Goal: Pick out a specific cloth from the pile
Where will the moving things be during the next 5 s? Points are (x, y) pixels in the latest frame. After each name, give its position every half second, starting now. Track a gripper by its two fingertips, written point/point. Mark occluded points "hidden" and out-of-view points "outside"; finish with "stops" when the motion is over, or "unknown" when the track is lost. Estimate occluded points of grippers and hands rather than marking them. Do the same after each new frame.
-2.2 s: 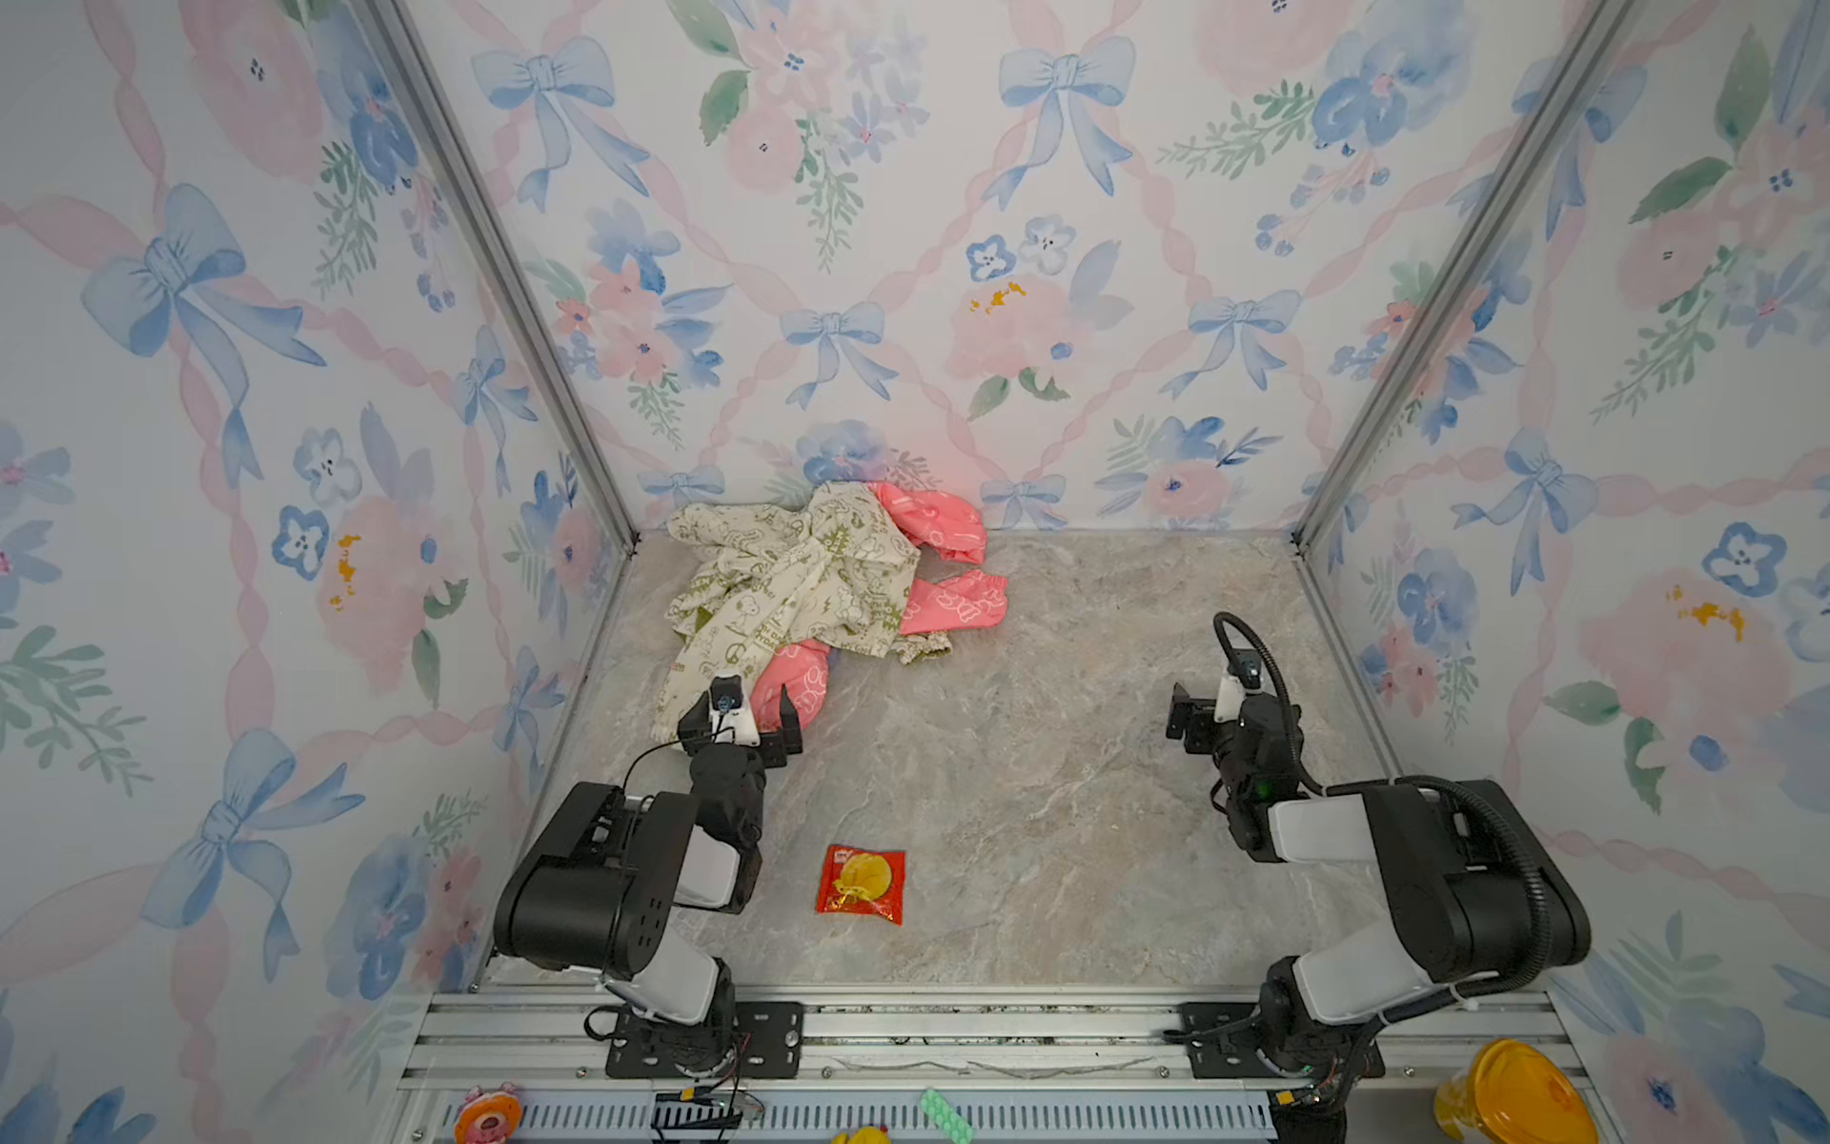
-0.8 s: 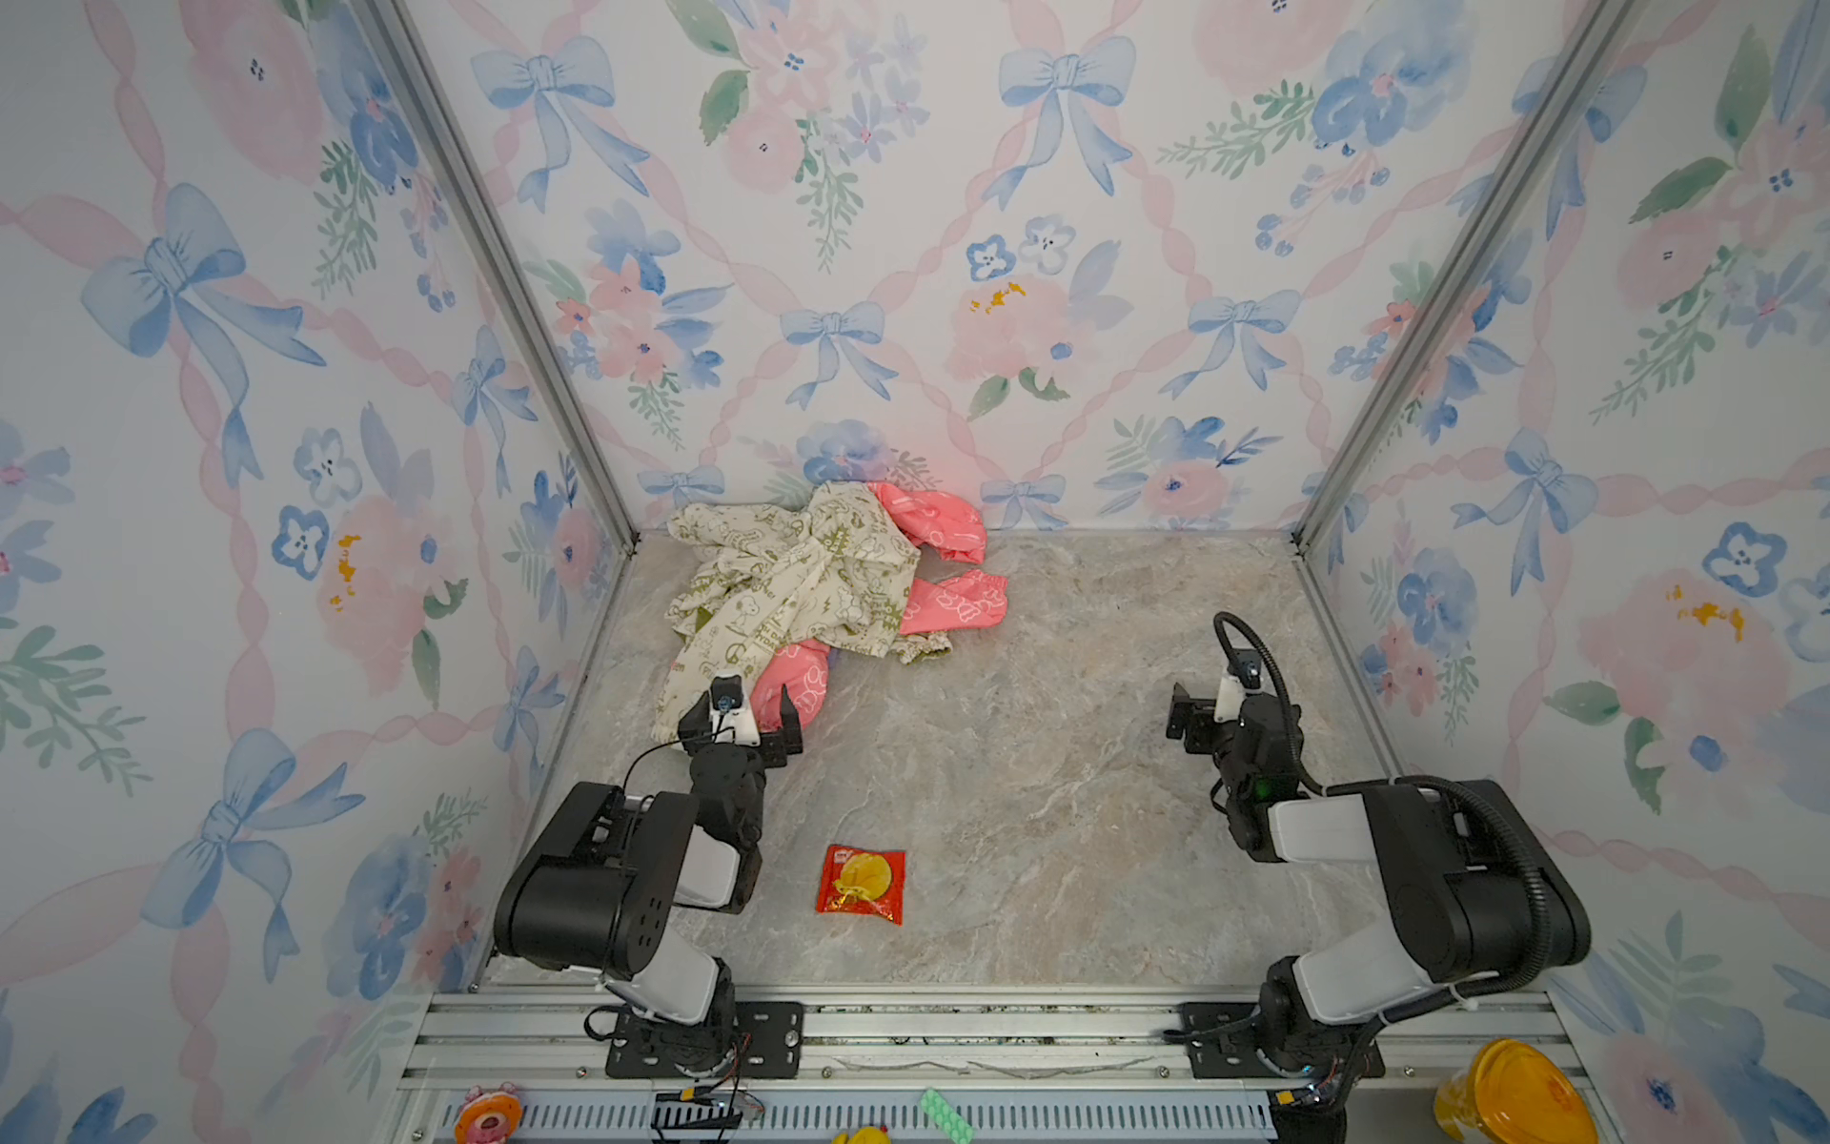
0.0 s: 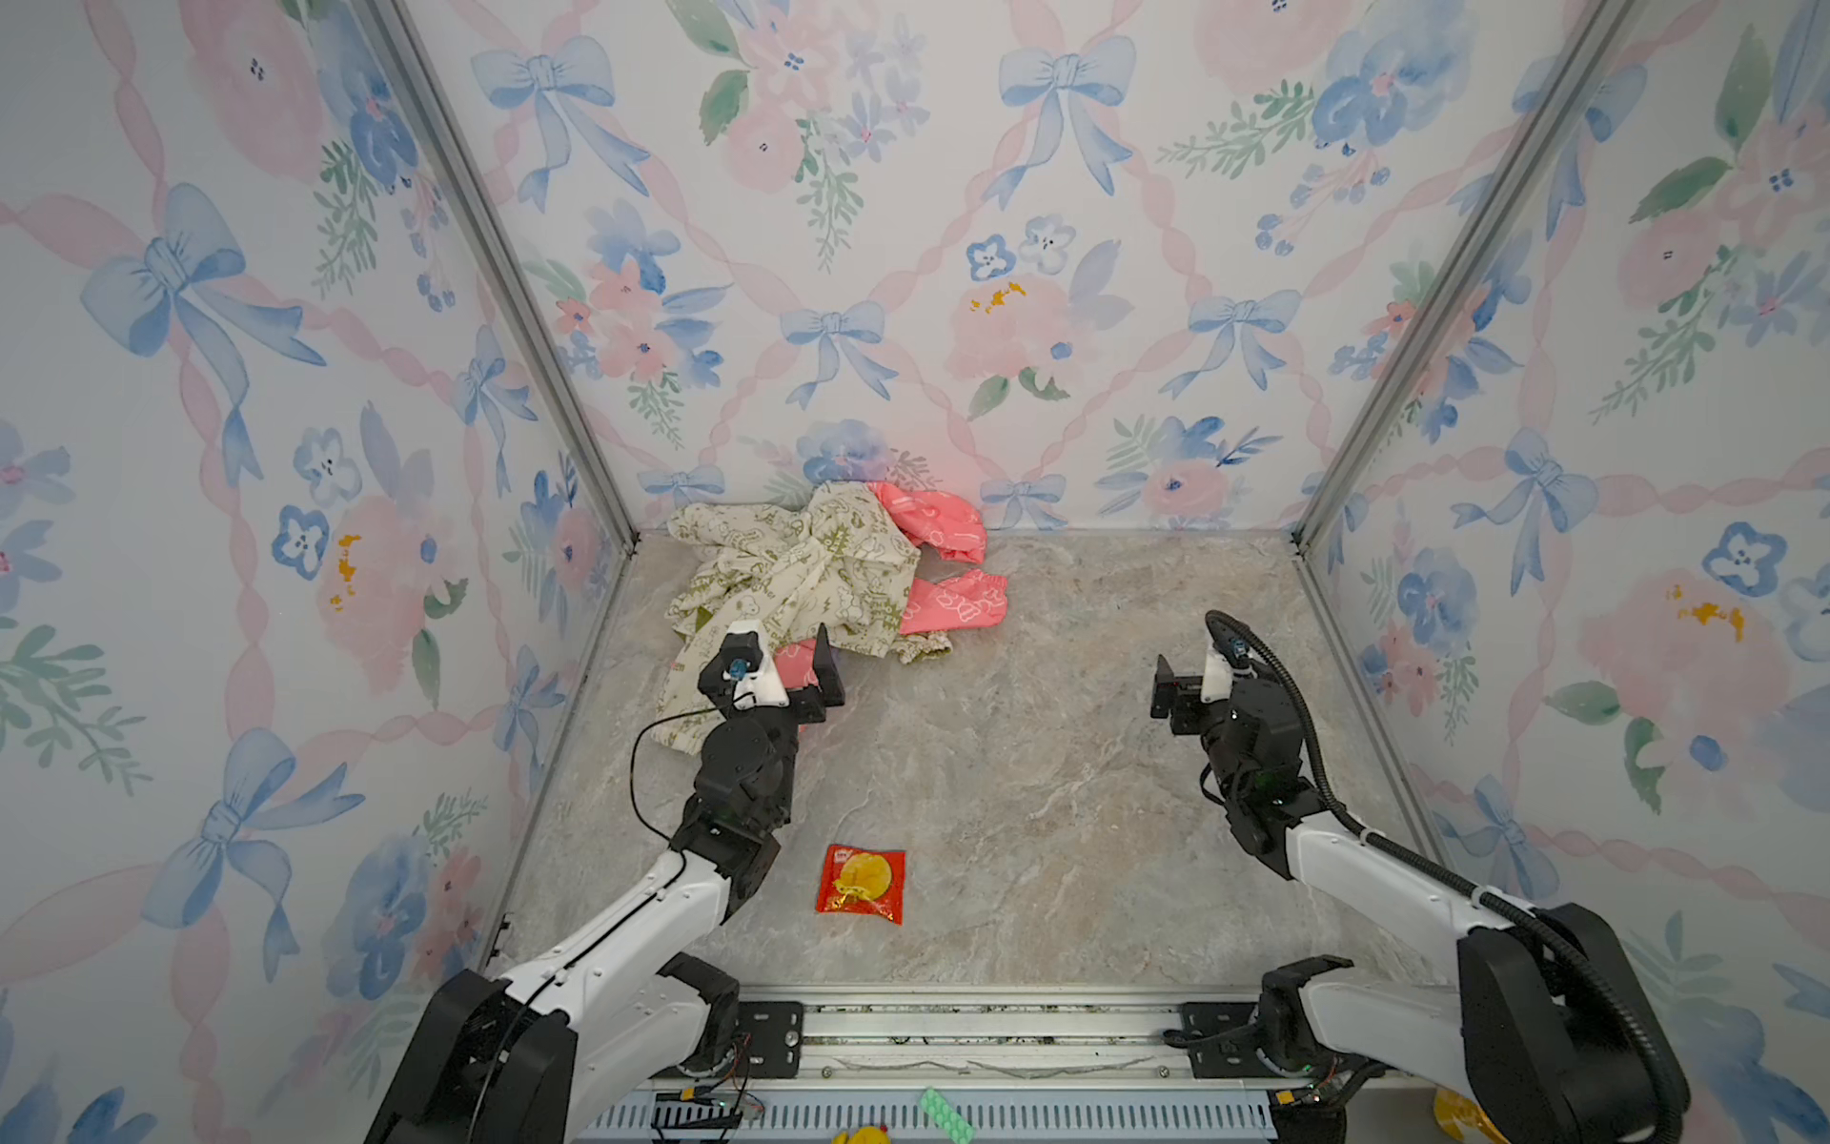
cream patterned cloth: (786, 589) (786, 589) (786, 589) (786, 589) (786, 589) (786, 589) (786, 587) (784, 573) (779, 555) stops
robot's left gripper: (743, 634)/(824, 629) (856, 668)/(923, 670) (857, 664)/(907, 674) (840, 658)/(872, 669) (830, 648)/(857, 660) (825, 641)/(843, 650) (828, 641)/(830, 641) (828, 604)/(830, 605) (826, 562)/(827, 563) (819, 510)/(821, 511) (814, 454)/(817, 454)
robot's right gripper: (1159, 659)/(1235, 656) (1119, 656)/(1195, 640) (1111, 680)/(1184, 663) stops

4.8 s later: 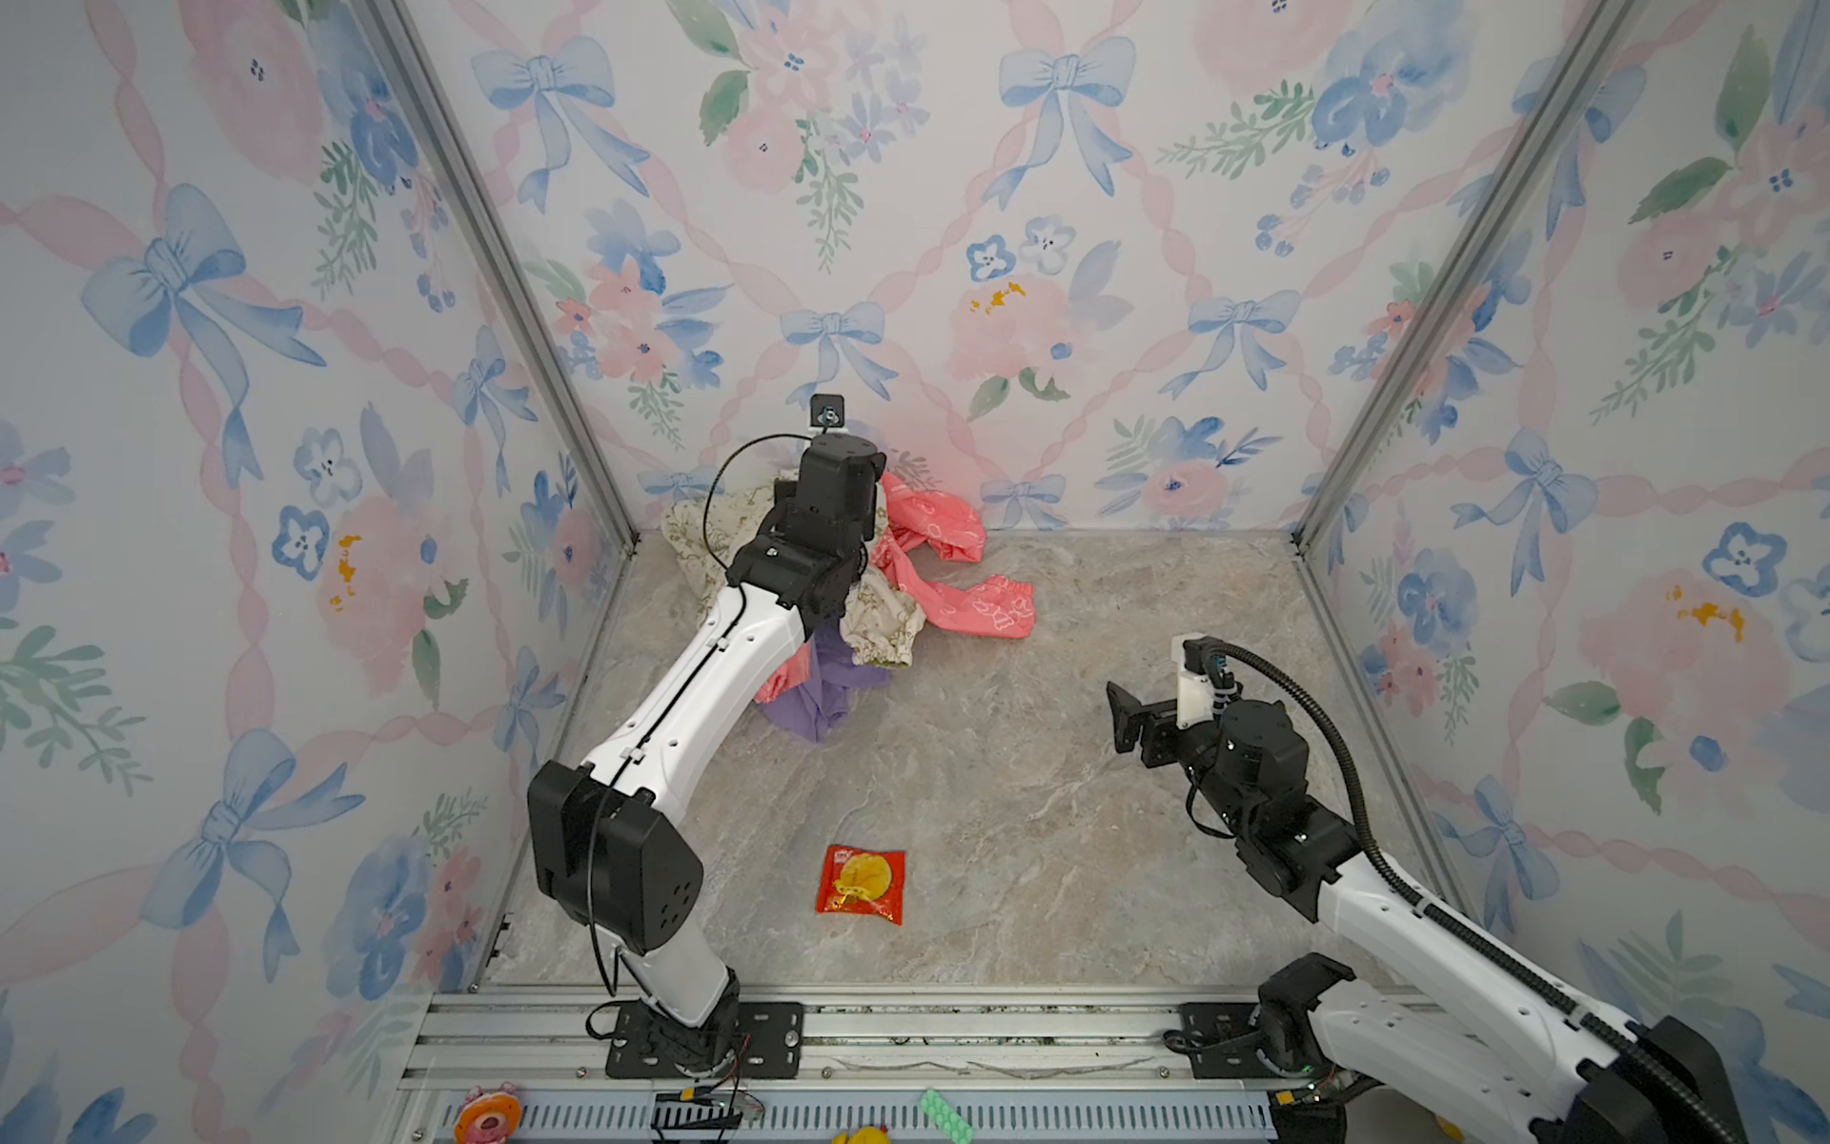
purple cloth: (823, 666) (847, 645) (902, 660) (970, 678) (989, 690) (989, 692) (989, 692) (989, 692) (990, 691) (1004, 678) (1046, 656)
cream patterned cloth: (781, 552) (779, 551) (790, 572) (797, 588) (798, 592) stops
robot's left gripper: (818, 477)/(820, 477) (833, 396)/(835, 395) (936, 396)/(939, 396) (1092, 574)/(1122, 590) (1022, 603)/(1091, 635) (875, 654)/(946, 656) (831, 702)/(888, 690) (849, 730)/(889, 718) (876, 723)/(878, 722) (910, 635)/(911, 635) (1017, 531)/(1019, 531)
robot's right gripper: (1110, 685)/(1182, 671) (1108, 687)/(1179, 672) (1108, 687)/(1179, 672) (1161, 681)/(1239, 681) (1191, 682)/(1269, 694) (1166, 688)/(1240, 694) (1154, 692)/(1226, 694) (1154, 692)/(1226, 694) (1153, 693)/(1225, 695) (1152, 691)/(1224, 693) (1168, 684)/(1242, 690)

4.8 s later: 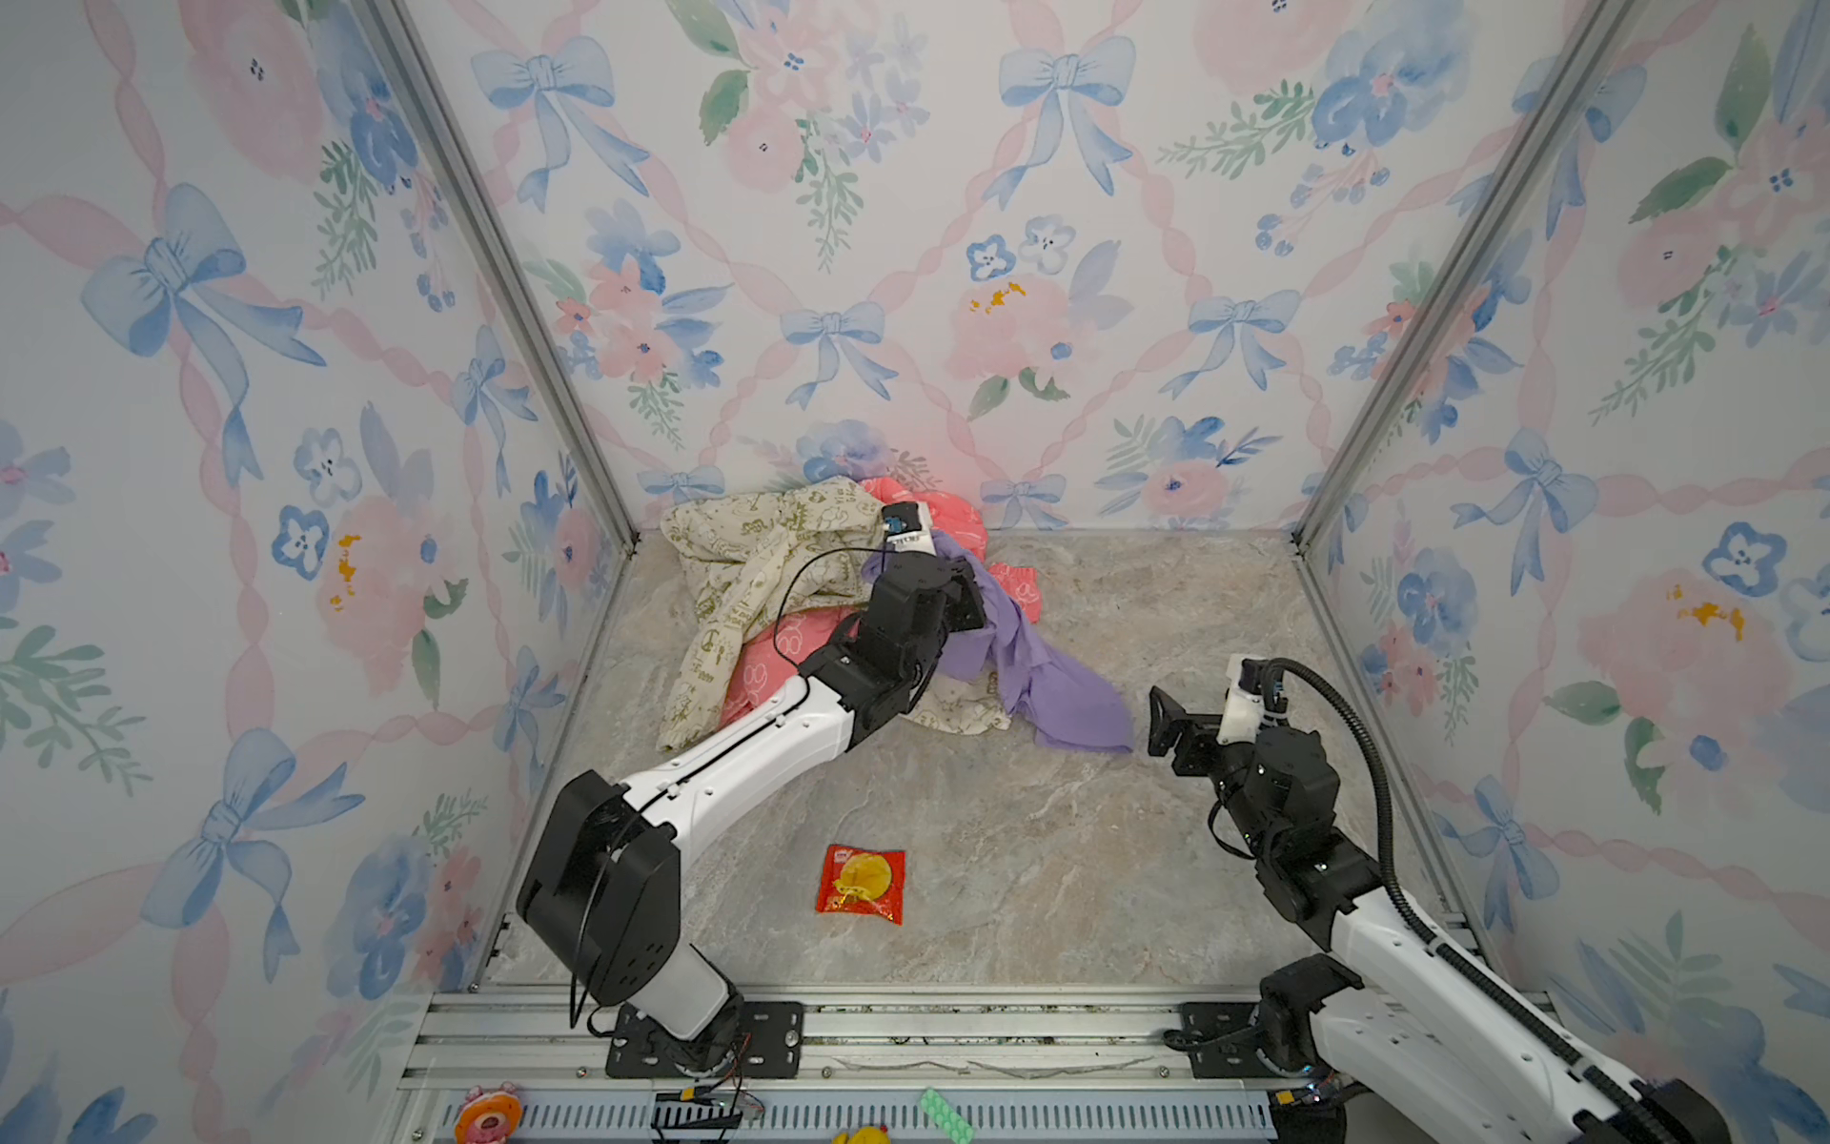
purple cloth: (1006, 649) (1105, 665) (1164, 675) (1166, 677) (1167, 678) (1167, 678) (1167, 678) (1167, 678) (1170, 667) (1227, 572) (1223, 593)
robot's left gripper: (960, 564)/(962, 564) (1124, 535)/(1126, 535) (1161, 639)/(1194, 643) (1077, 594)/(1141, 599) (953, 644)/(1029, 662) (938, 595)/(1015, 630) (900, 629)/(973, 672) (878, 634)/(952, 677) stops
robot's right gripper: (1154, 690)/(1226, 693) (1201, 677)/(1277, 693) (1265, 688)/(1337, 729) (1259, 692)/(1330, 734) (1207, 696)/(1279, 722) (1180, 652)/(1245, 668) (1165, 634)/(1216, 648) (1171, 652)/(1198, 661) (1200, 641)/(1203, 642) (1277, 452)/(1278, 453) (1253, 491)/(1258, 492)

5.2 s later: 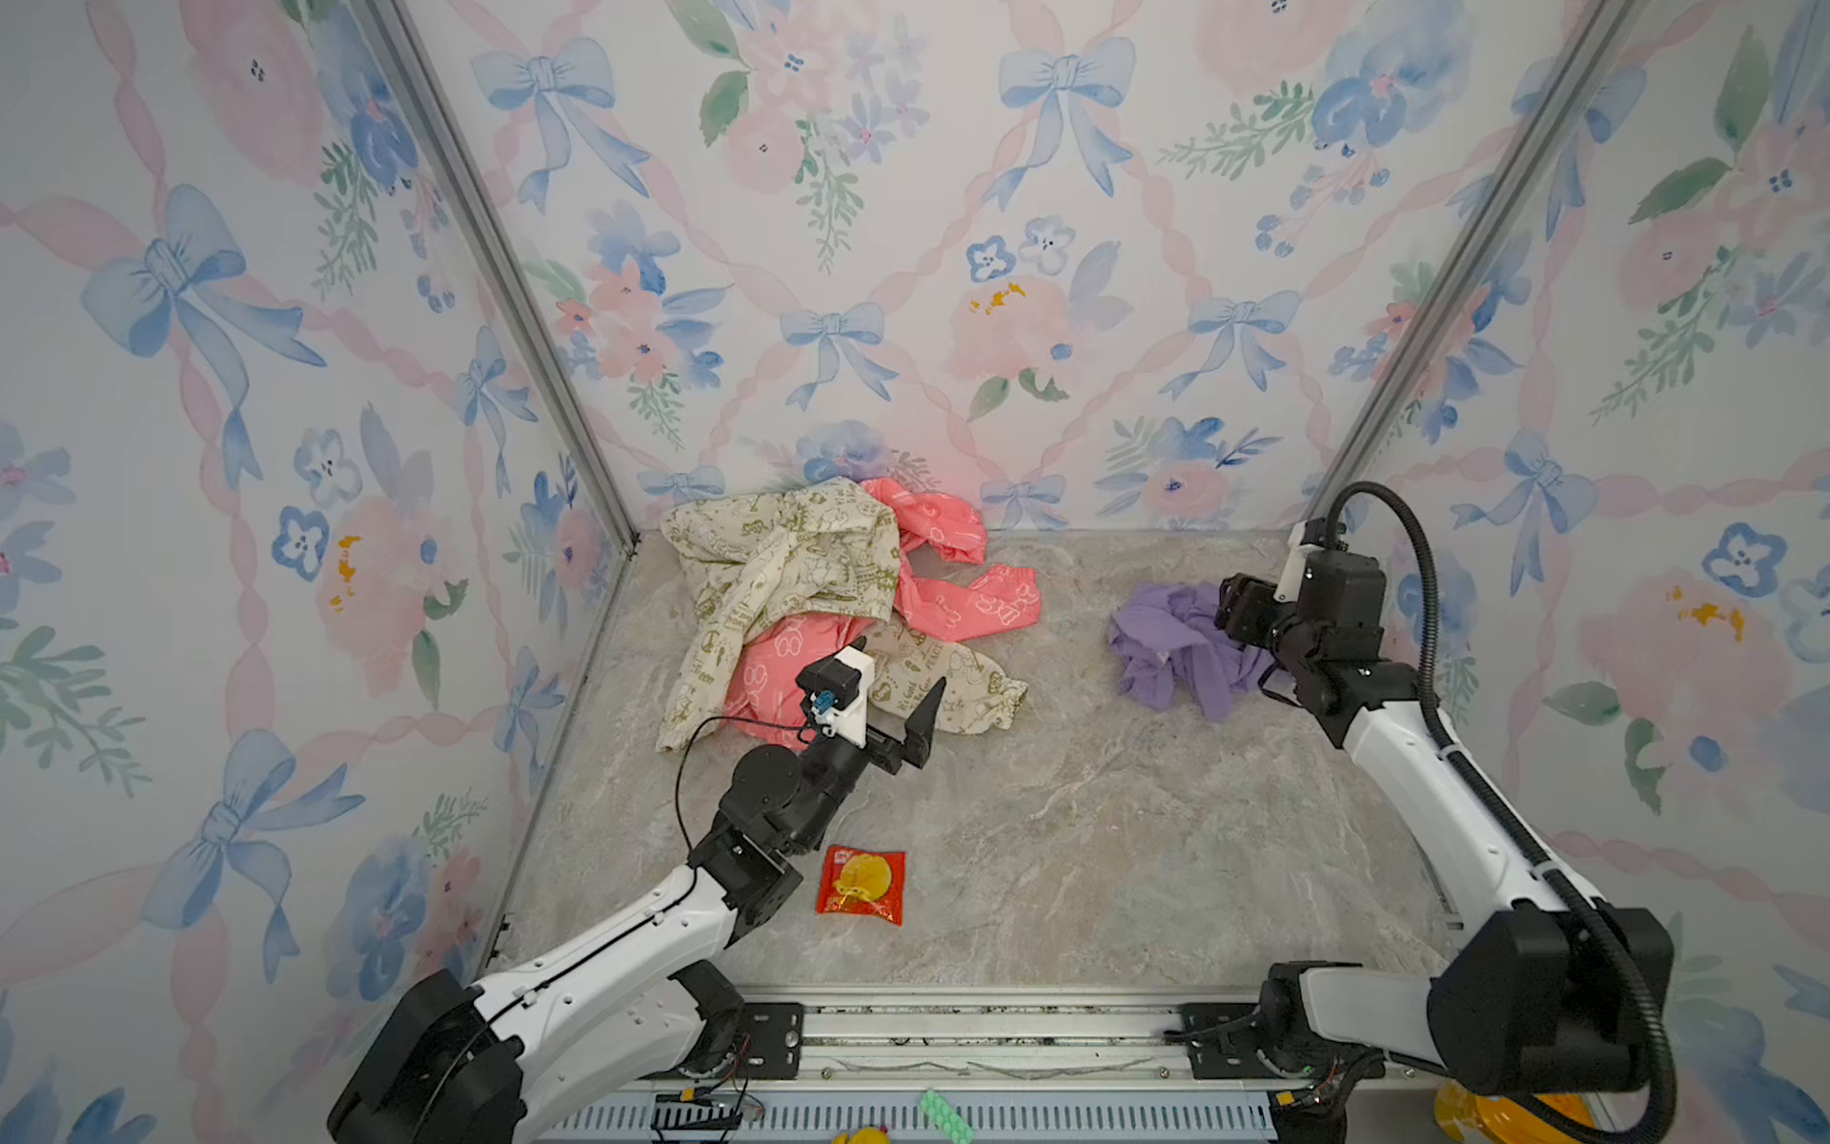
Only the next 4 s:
robot's left gripper: (867, 640)/(942, 680) (806, 646)/(887, 667) (726, 669)/(808, 665) (692, 694)/(771, 681) (685, 717)/(763, 702) (690, 714)/(765, 699) stops
robot's right gripper: (1223, 583)/(1275, 597) (1227, 580)/(1309, 595) (1212, 620)/(1291, 629) (1206, 664)/(1283, 674) (1195, 682)/(1268, 691) (1171, 702)/(1241, 703) stops

